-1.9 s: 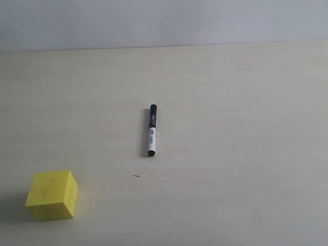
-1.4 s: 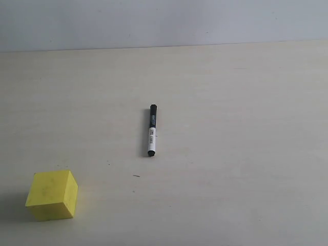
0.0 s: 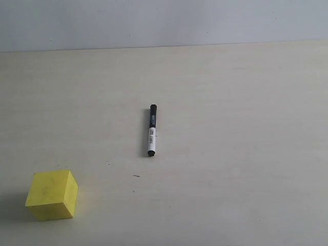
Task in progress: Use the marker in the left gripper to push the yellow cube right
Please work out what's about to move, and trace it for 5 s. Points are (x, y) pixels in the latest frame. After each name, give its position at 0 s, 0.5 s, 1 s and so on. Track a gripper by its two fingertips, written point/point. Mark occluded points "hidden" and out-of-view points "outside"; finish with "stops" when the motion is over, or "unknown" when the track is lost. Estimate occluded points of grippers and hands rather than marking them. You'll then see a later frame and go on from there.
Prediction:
black and white marker: (152, 130) (152, 130) (152, 130) (152, 130) (152, 130) (152, 130) (152, 130) (152, 130) (154, 131) (128, 110) hidden
robot's left gripper: outside outside (32, 79)/(32, 79) (133, 127)/(133, 127) (147, 133)/(162, 136) (149, 139)/(164, 140) (145, 141)/(160, 142) (146, 141)/(161, 142) (150, 142)/(159, 144) (135, 115)/(144, 119) outside

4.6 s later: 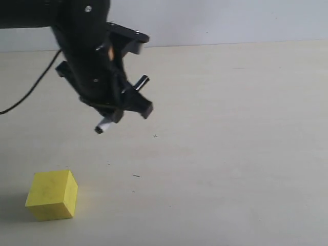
black and white marker: (122, 105) hidden hidden (6, 201) (7, 199) (8, 194) (9, 195) (10, 203) (16, 209) (30, 213) (45, 216)
yellow cube: (52, 195) (52, 195) (52, 195) (52, 195) (52, 195) (52, 195) (61, 196) (82, 196) (100, 198) (111, 201) (122, 204)
robot's left gripper: (116, 114)/(125, 118) outside outside outside outside outside outside outside outside (19, 203)/(16, 215) (23, 216)/(20, 228)

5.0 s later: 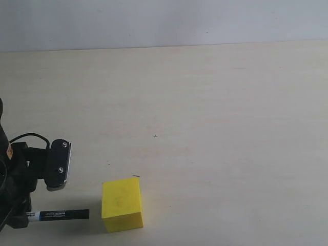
black and white marker: (45, 216) (78, 197) (76, 202) (68, 210) (72, 207) (76, 205) (87, 193) (76, 198) (92, 186) (90, 182) (86, 179)
yellow cube: (122, 204) (138, 204) (144, 204) (145, 204) (147, 204) (149, 203) (155, 195) (155, 195) (157, 193) (160, 190) (163, 190)
robot's left gripper: (23, 216)/(20, 228) (57, 198)/(55, 210) (37, 212)/(35, 224) (68, 196)/(68, 207) (36, 232)/(36, 244) (60, 210)/(61, 221) (70, 205)/(73, 215) (57, 205)/(58, 215) (63, 206)/(65, 217) (68, 202)/(70, 213) (71, 166)/(71, 177)

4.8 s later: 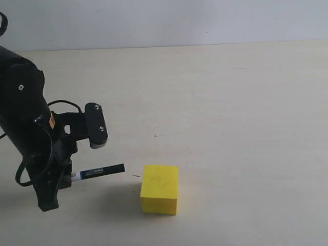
black and white marker: (81, 175) (92, 185) (102, 195) (119, 197) (139, 193) (159, 188) (163, 184) (190, 181) (195, 185) (200, 182) (194, 181)
yellow cube: (160, 190) (168, 190) (176, 191) (192, 189) (214, 184) (236, 180) (244, 179) (255, 178) (261, 179) stops
robot's left gripper: (63, 181)/(63, 192) (61, 172)/(59, 183) (103, 186)/(102, 197) (129, 194)/(128, 207) (129, 201)/(129, 213) (158, 187)/(160, 198) (149, 179)/(151, 190) (165, 176)/(167, 187) (176, 190)/(178, 202) (180, 185)/(182, 197) (175, 182)/(176, 194)

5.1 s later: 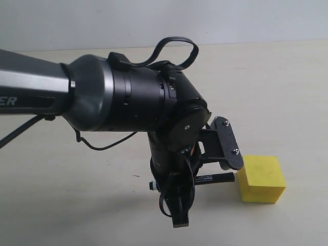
black and white marker: (192, 181) (184, 178) (187, 180) (197, 184) (186, 153) (166, 132) (156, 134) (155, 137) (156, 139) (157, 141) (158, 142)
yellow cube: (261, 179) (261, 179) (261, 179) (272, 179) (277, 179) stops
robot's left gripper: (174, 182)/(176, 194) (167, 179)/(169, 190) (165, 179)/(166, 191) (191, 188)/(191, 200) (184, 177)/(187, 189) (152, 136)/(162, 137) (149, 149)/(159, 148) (155, 153)/(165, 153) (155, 153)/(165, 152) (154, 156)/(164, 156) (153, 156)/(166, 156)

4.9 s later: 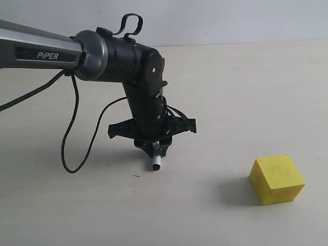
robot's left gripper: (153, 156)/(166, 156) (152, 150)/(166, 149) (142, 139)/(154, 143) (174, 172)/(174, 173) (181, 208)/(182, 209) (132, 94)/(133, 94) outside outside outside outside outside

